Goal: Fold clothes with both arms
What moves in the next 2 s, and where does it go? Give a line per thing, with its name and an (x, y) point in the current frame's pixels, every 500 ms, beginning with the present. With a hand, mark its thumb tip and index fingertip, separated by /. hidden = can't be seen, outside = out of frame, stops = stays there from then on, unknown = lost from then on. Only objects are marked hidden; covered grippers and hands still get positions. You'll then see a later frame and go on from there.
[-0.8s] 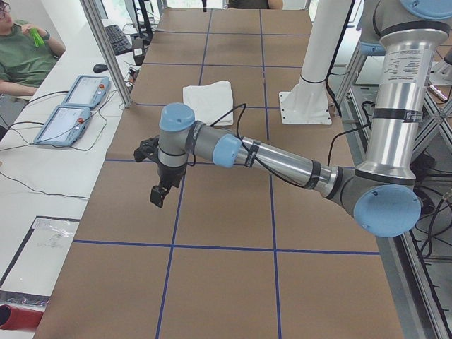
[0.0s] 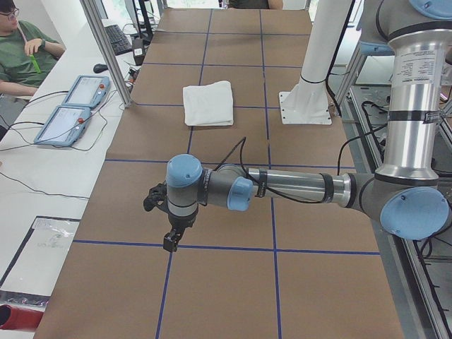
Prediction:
green-handled tool: (30, 54) (31, 57) (31, 61) (31, 64) (32, 65)
human hand on the right: (28, 45)/(27, 54) (29, 50)/(29, 59) (31, 54)/(32, 64) (32, 58)/(33, 68) (30, 59)/(30, 69)

